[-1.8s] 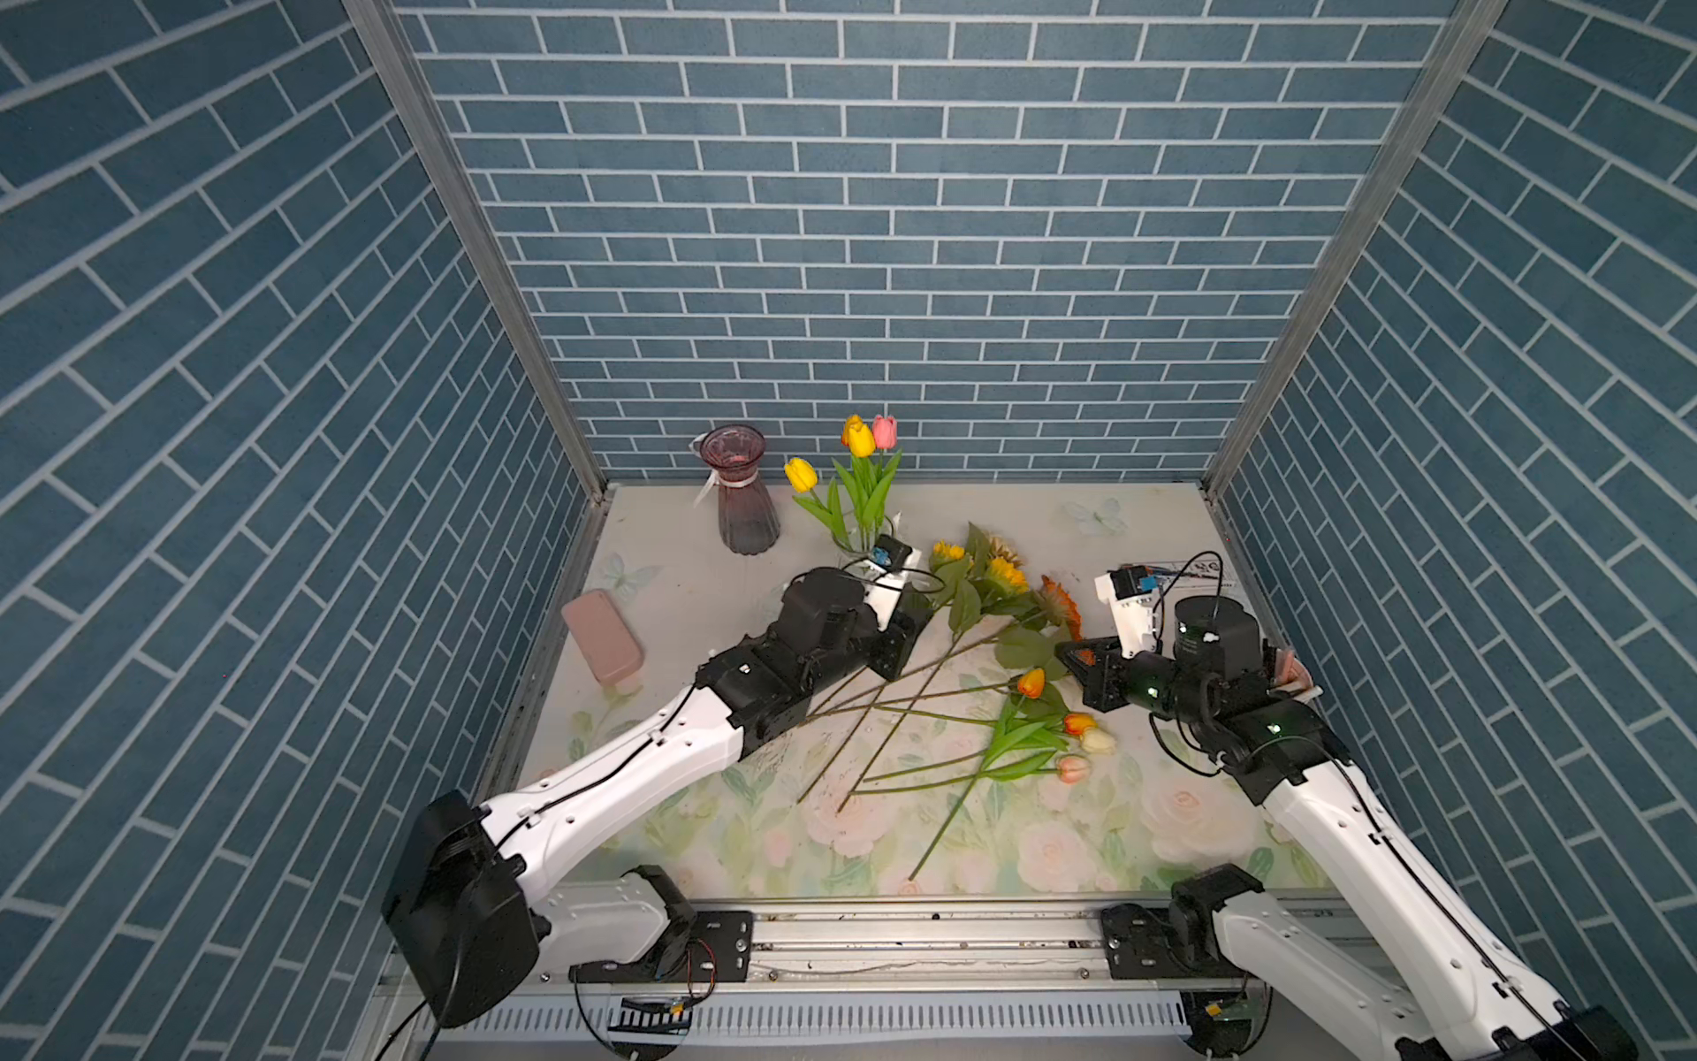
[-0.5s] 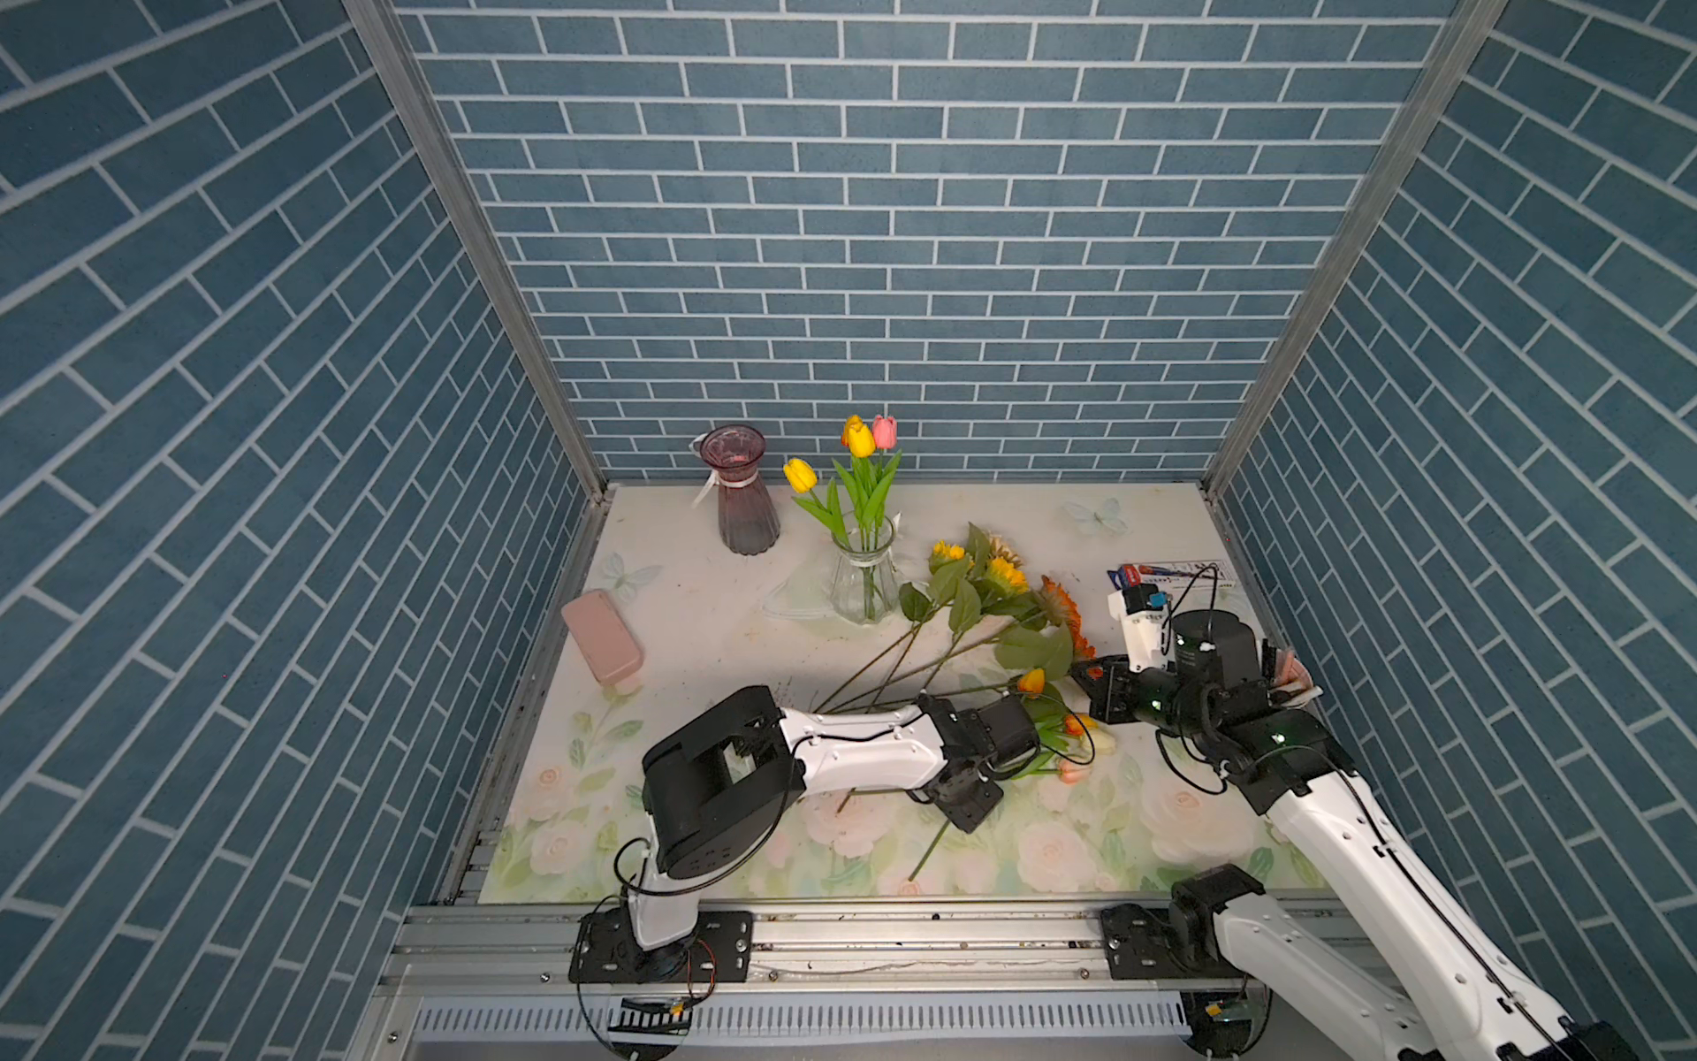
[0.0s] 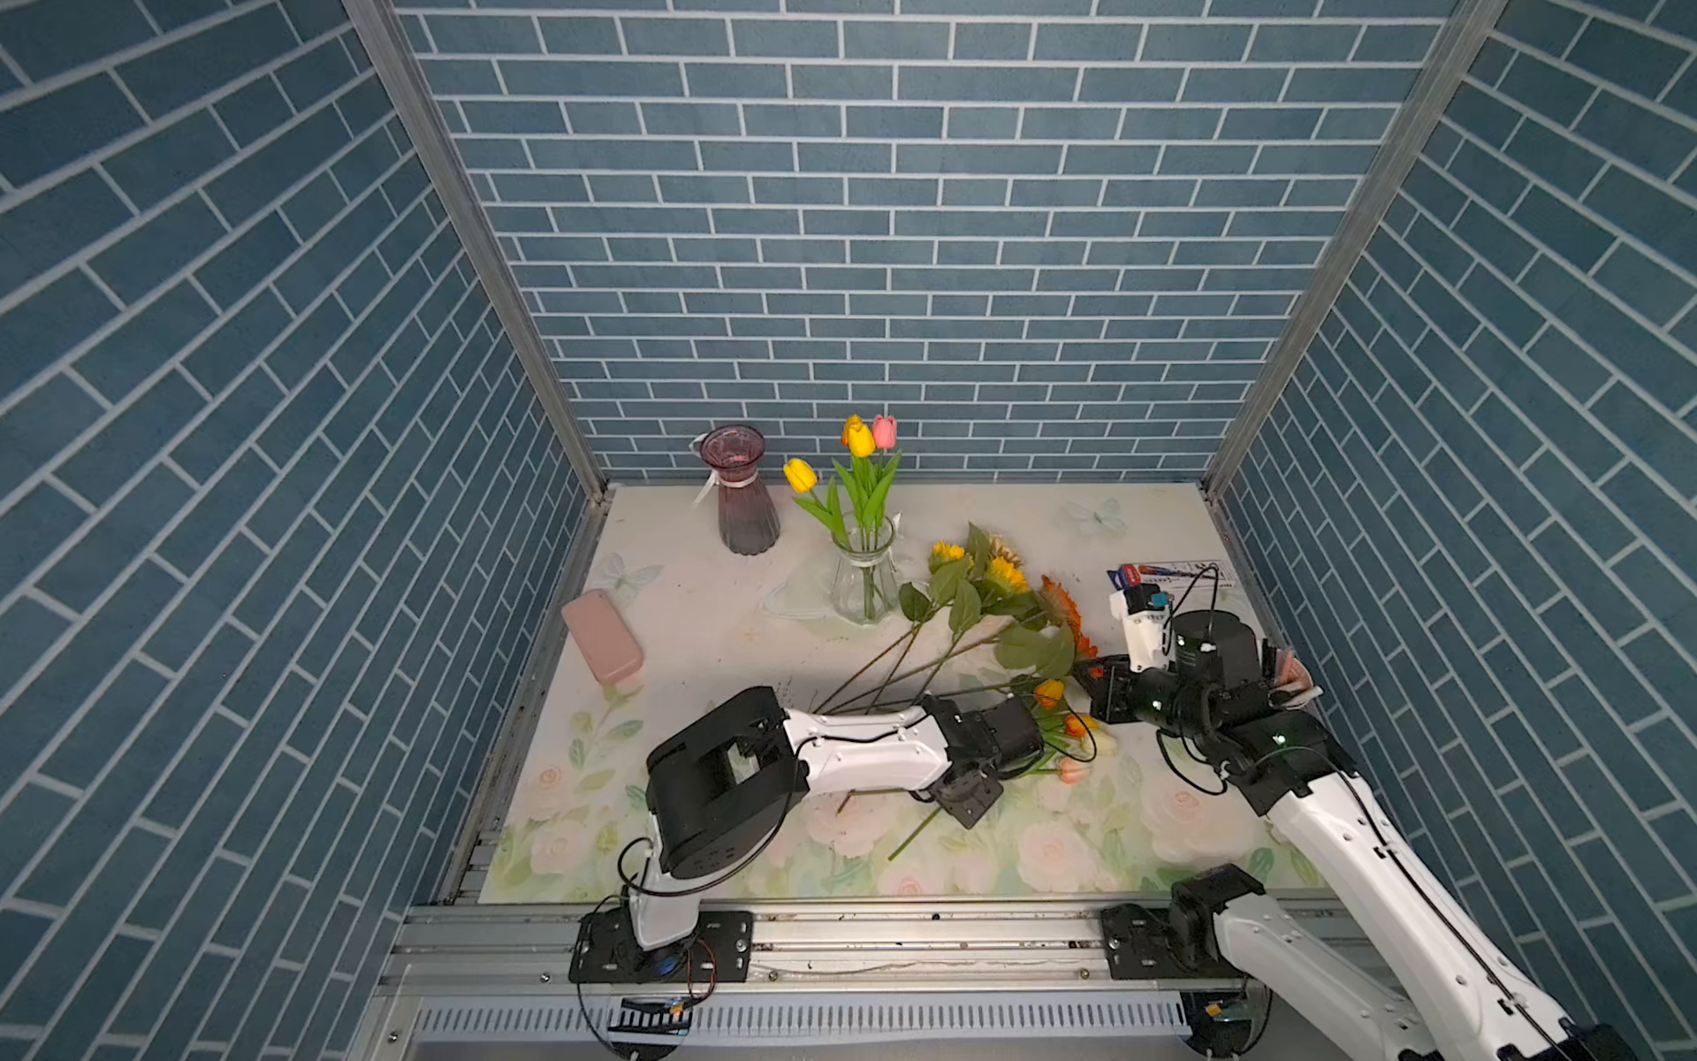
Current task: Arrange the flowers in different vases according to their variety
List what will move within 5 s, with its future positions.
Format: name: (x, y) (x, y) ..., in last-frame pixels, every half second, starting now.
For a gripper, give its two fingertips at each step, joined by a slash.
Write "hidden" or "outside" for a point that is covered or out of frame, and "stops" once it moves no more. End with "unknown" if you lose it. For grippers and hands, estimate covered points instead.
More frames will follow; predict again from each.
orange-yellow tulip: (984, 761) (949, 618) (859, 411) (856, 427) (853, 443) (853, 465) (862, 507) stops
left gripper: (978, 764)/(986, 769) (933, 645)/(941, 650) (854, 501)/(862, 504) (854, 499)/(862, 502) (854, 498)/(862, 500) (855, 498)/(865, 501) (862, 509)/(883, 512) (872, 554)/(899, 560) (912, 614)/(932, 627) (952, 673)/(964, 694) (973, 704)/(981, 730)
right gripper: (1071, 668)/(1077, 676) (1071, 642)/(1074, 650) (1061, 642)/(1063, 650) (1052, 638)/(1055, 646) (1044, 634)/(1046, 642) (1037, 631)/(1039, 639) (1037, 631)/(1039, 639) (1039, 634)/(1042, 642) (1047, 636)/(1049, 644) (1054, 638)/(1056, 646) (1061, 637)/(1064, 645)

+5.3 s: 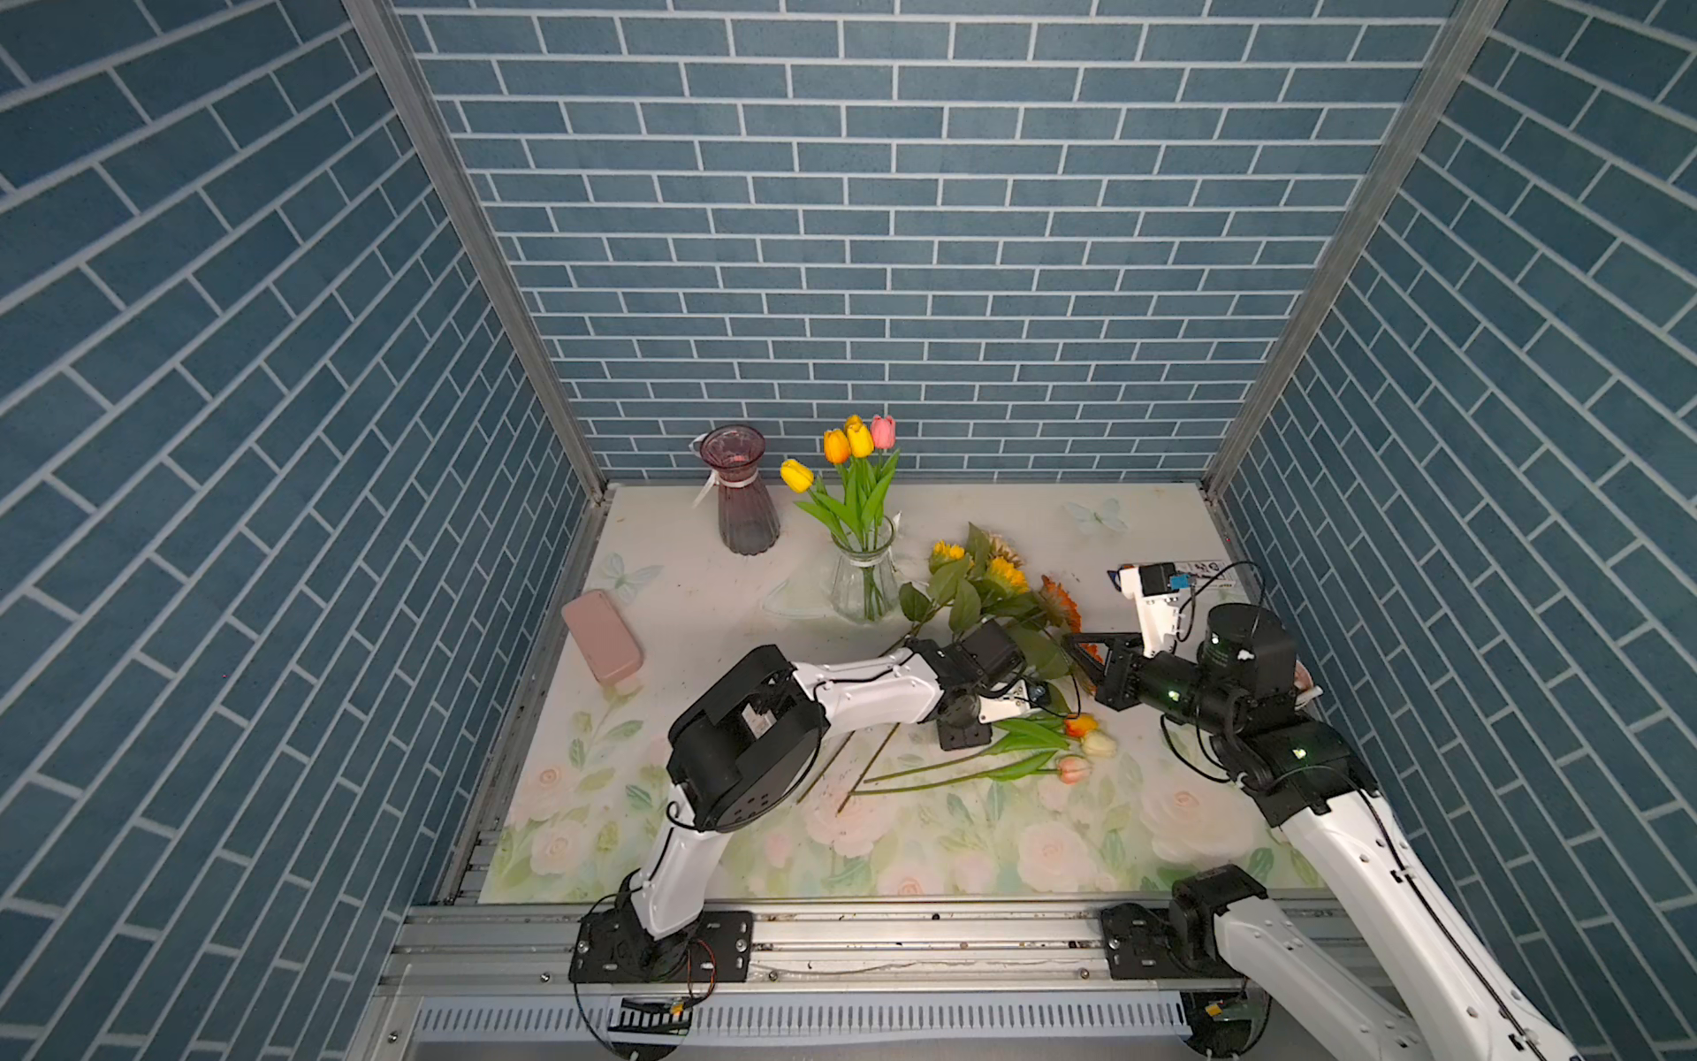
cream white tulip: (1008, 727) (1008, 727) (1008, 727) (1000, 708) (965, 650) (944, 488) (929, 407) (909, 420) (894, 447) (893, 507) (889, 516)
left gripper: (971, 708)/(978, 732) (965, 708)/(971, 727) (965, 714)/(968, 721) (973, 711)/(976, 719) (955, 658)/(960, 666) (901, 528)/(909, 533) (901, 461)/(909, 466) (890, 467)/(898, 471) (882, 475)/(892, 478) (877, 485)/(893, 491) (861, 485)/(887, 493)
right gripper: (1063, 637)/(1066, 645) (1063, 634)/(1066, 642) (1063, 634)/(1066, 642) (1066, 634)/(1069, 642) (1085, 621)/(1085, 629) (1093, 613)/(1093, 621) (1090, 623)/(1088, 631) (1082, 623)/(1081, 631) (1074, 623)/(1074, 631) (1066, 620)/(1066, 628) (1061, 616)/(1061, 624)

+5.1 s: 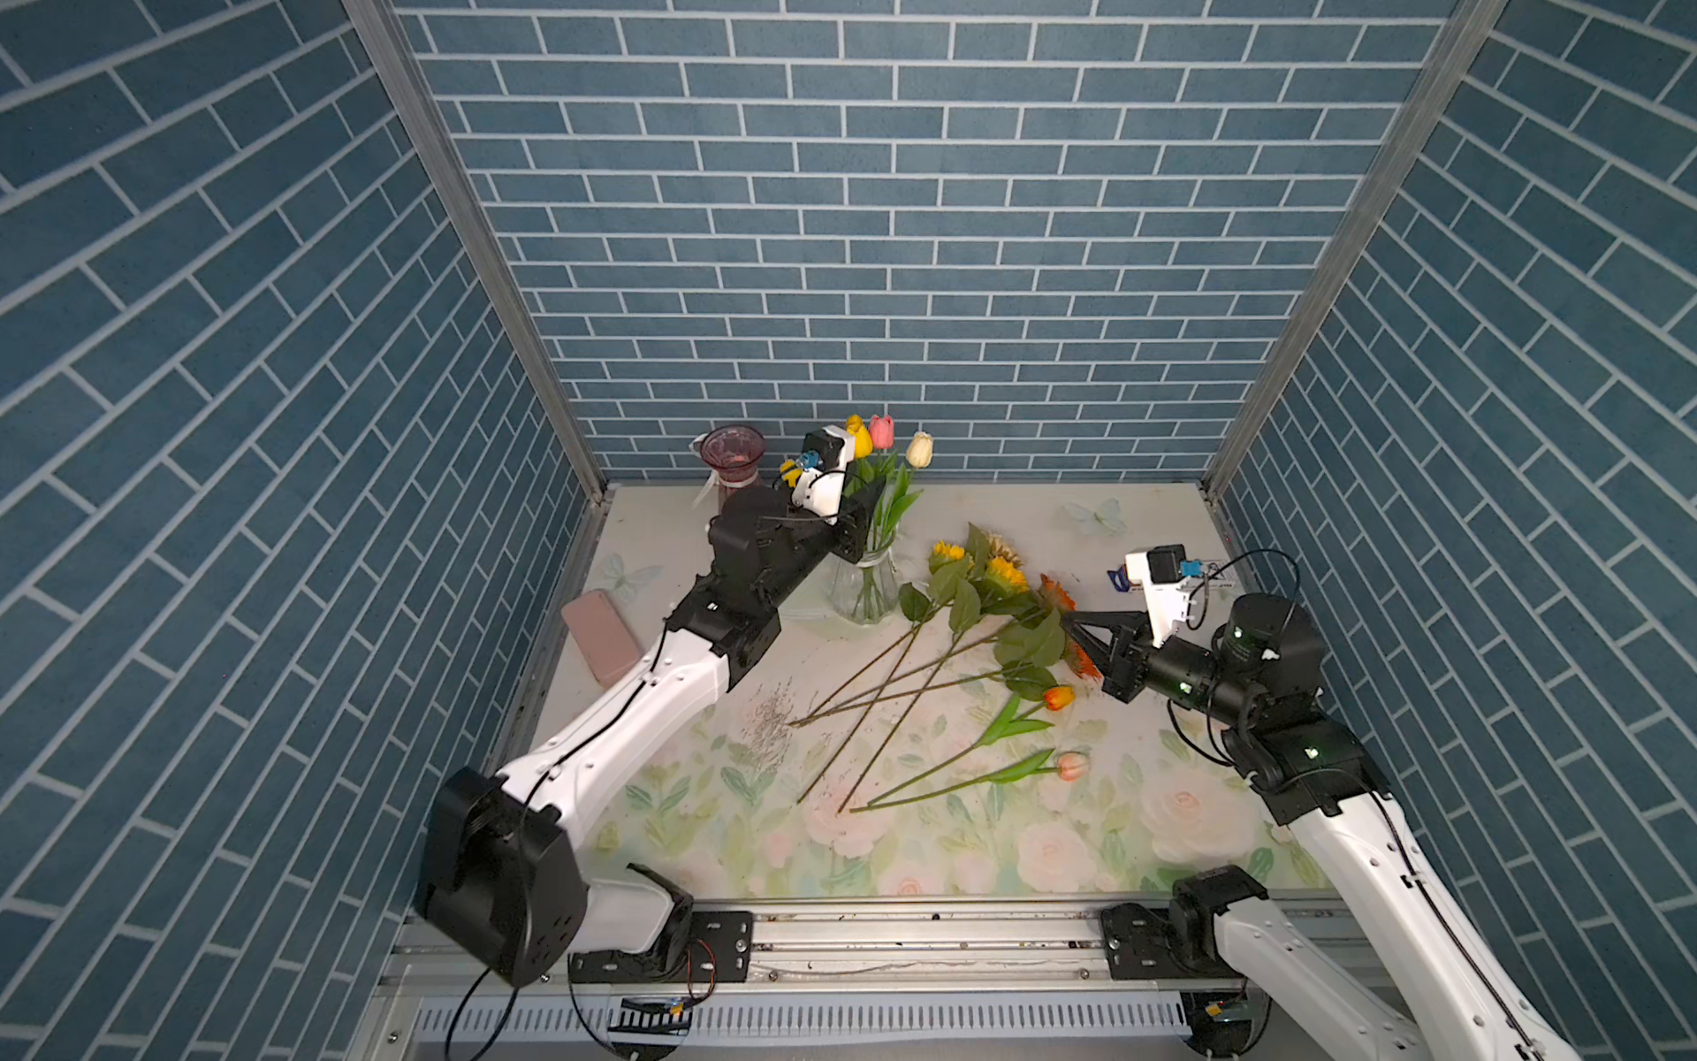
orange tulip: (984, 740) (984, 740) (984, 740) (984, 740) (984, 740) (984, 740) (986, 743) (988, 747) (935, 696) (943, 650) (927, 515)
left gripper: (859, 485)/(886, 493) (955, 630)/(973, 649) (964, 707)/(981, 727) (968, 737)/(984, 759) (968, 735)/(982, 756) (968, 737)/(979, 754) (970, 741)/(978, 753) (973, 745)/(978, 753) (925, 694)/(931, 702) (917, 661)/(923, 669) (897, 554)/(904, 560)
right gripper: (1061, 615)/(1061, 623) (1075, 631)/(1075, 639) (1086, 642)/(1086, 650) (1088, 647)/(1088, 655) (1083, 645)/(1083, 653) (1075, 640)/(1075, 648) (1075, 637)/(1075, 645) (1076, 634)/(1076, 642) (1096, 630)/(1096, 638) stops

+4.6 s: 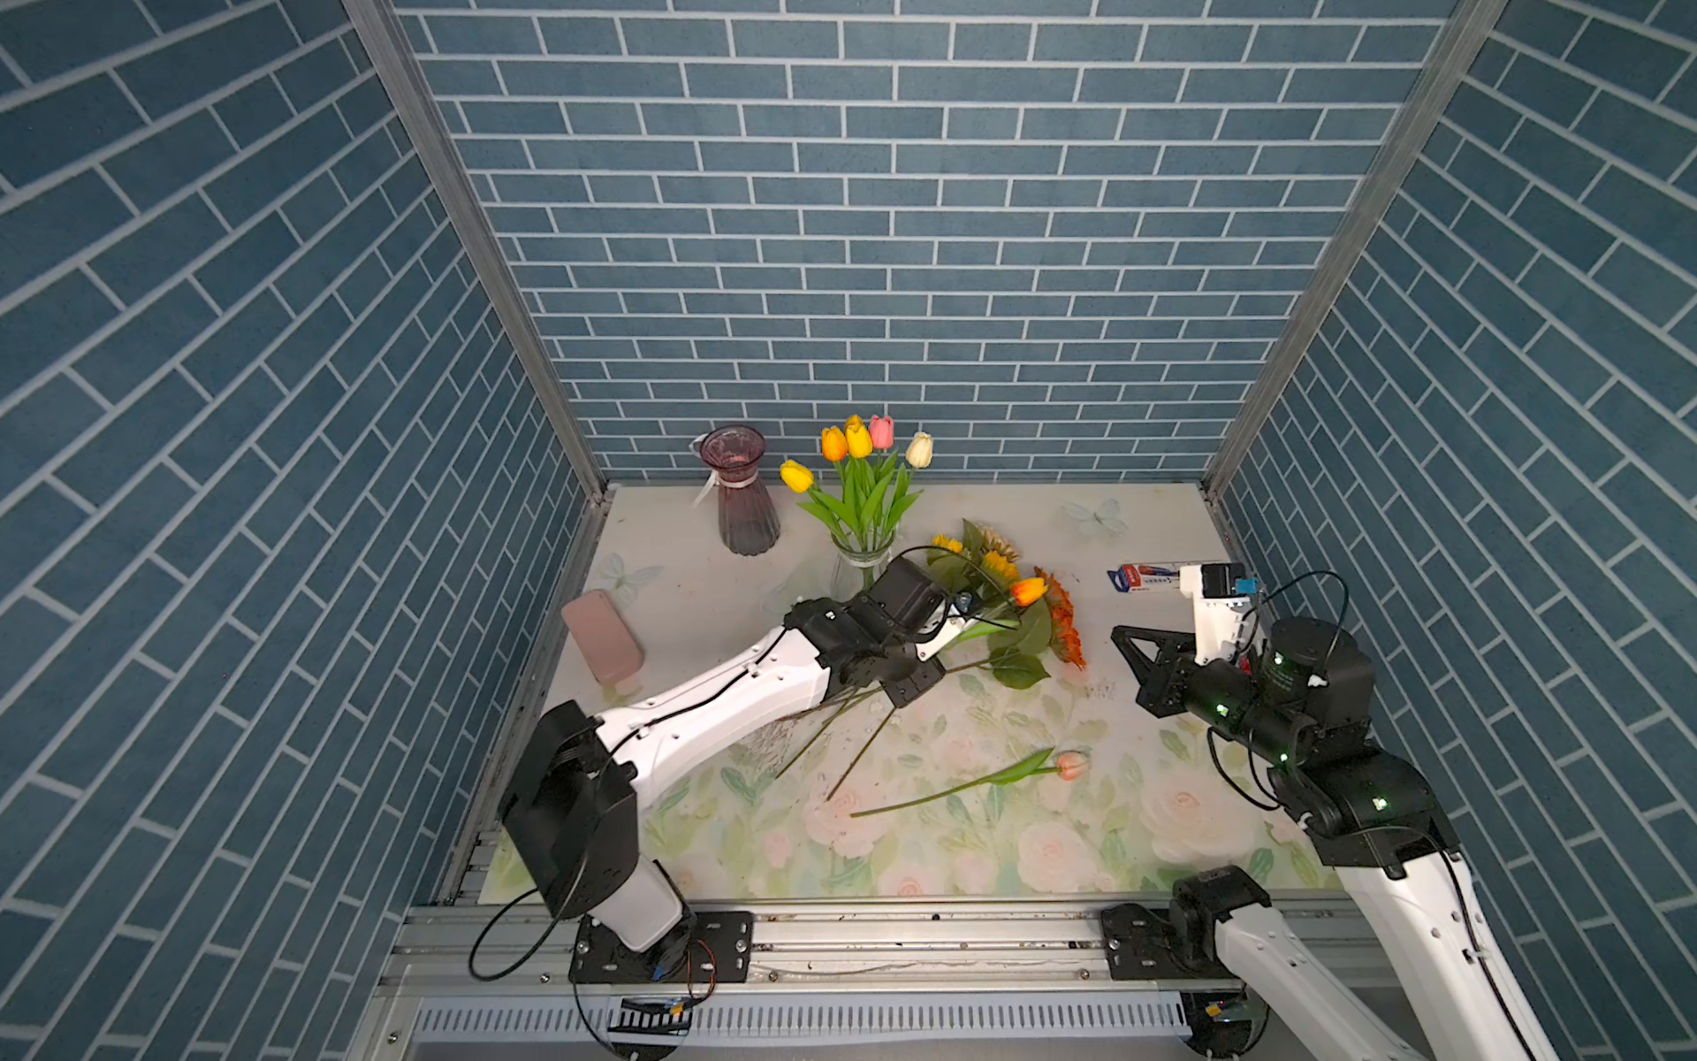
orange tulip: (952, 639) (917, 469) (885, 383) (877, 407) (872, 450) (875, 487) (876, 517) stops
left gripper: (920, 655)/(925, 663) (888, 517)/(896, 523) (872, 445)/(880, 448) (870, 453)/(878, 456) (868, 479)/(876, 481) (865, 494)/(879, 499) (879, 540)/(901, 551) (916, 633)/(936, 651) (946, 740)/(960, 763) (952, 772)/(965, 796) (957, 770)/(967, 793)
right gripper: (1114, 629)/(1111, 637) (1108, 629)/(1108, 637) (1090, 624)/(1087, 632) (1083, 618)/(1081, 626) (1083, 619)/(1080, 627) (1085, 621)/(1082, 629) (1081, 619)/(1079, 627) (1080, 637)/(1080, 645) (1086, 679)/(1088, 687) stops

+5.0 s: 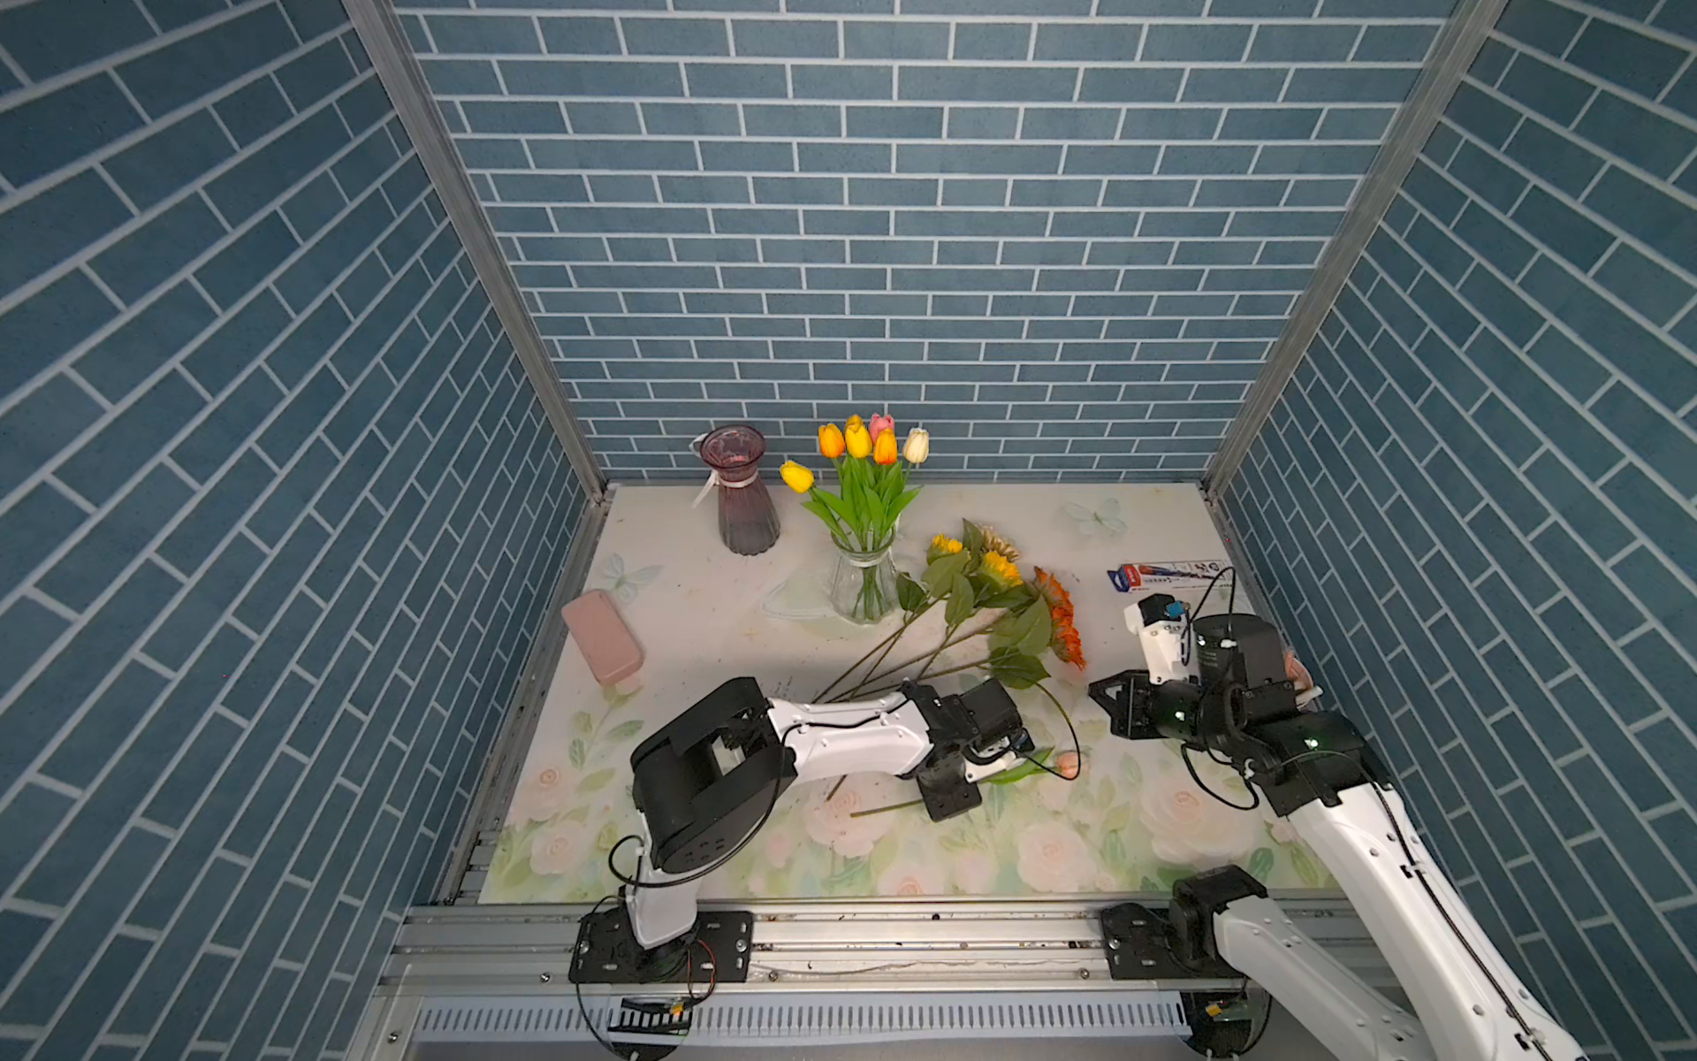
pale pink tulip: (984, 780) (984, 780) (972, 778) (961, 760) (955, 676) (923, 491) (896, 420) (885, 435) (877, 471) (876, 500) (883, 512)
left gripper: (957, 769)/(968, 793) (957, 779)/(963, 788) (947, 778)/(953, 786) (934, 762)/(939, 770) (909, 687)/(915, 695) (872, 536)/(880, 541) (872, 463)/(880, 466) (870, 459)/(878, 462) (866, 472)/(874, 475) (856, 492)/(871, 497) (858, 531)/(883, 543)
right gripper: (1087, 687)/(1090, 695) (1090, 685)/(1090, 692) (1100, 677)/(1100, 685) (1118, 668)/(1117, 676) (1167, 650)/(1161, 658) (1169, 626)/(1164, 634) (1141, 619)/(1135, 627) (1127, 616)/(1122, 624) (1117, 614)/(1112, 622) stops

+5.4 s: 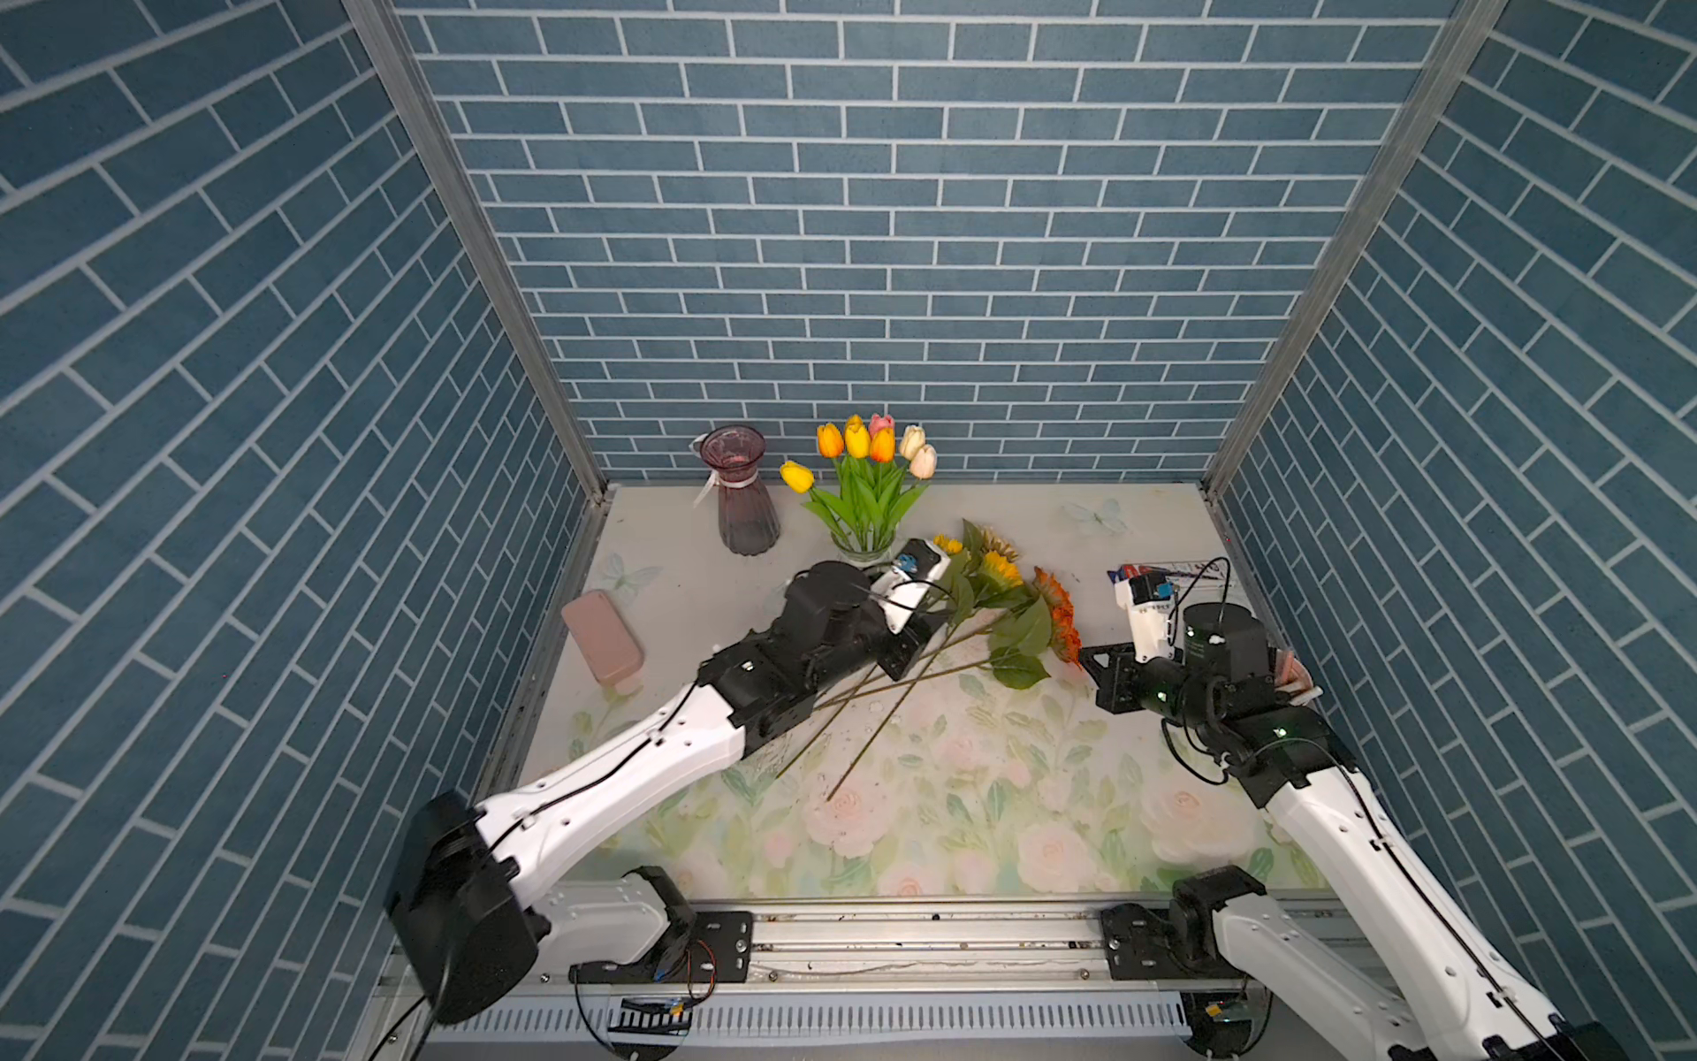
large orange sunflower: (971, 663) (971, 663) (971, 663) (971, 663) (971, 663) (971, 660) (978, 655) (1013, 613) (973, 422) (798, 204) (726, 212)
left gripper: (928, 597)/(947, 615) (960, 658)/(973, 679) (952, 659)/(964, 681) (947, 660)/(957, 682) (951, 667)/(957, 679) (957, 663)/(963, 671) (957, 660)/(963, 668) (965, 626)/(971, 634) (912, 477)/(920, 483) (772, 288)/(782, 291) (721, 267)/(731, 268)
right gripper: (1077, 650)/(1079, 658) (1085, 666)/(1087, 674) (1089, 664)/(1090, 672) (1093, 663)/(1093, 671) (1093, 663)/(1093, 671) (1093, 663)/(1093, 671) (1119, 645)/(1119, 653) (1172, 629)/(1167, 637) (1145, 610)/(1140, 618) (1129, 605)/(1124, 613) (1097, 602)/(1094, 610)

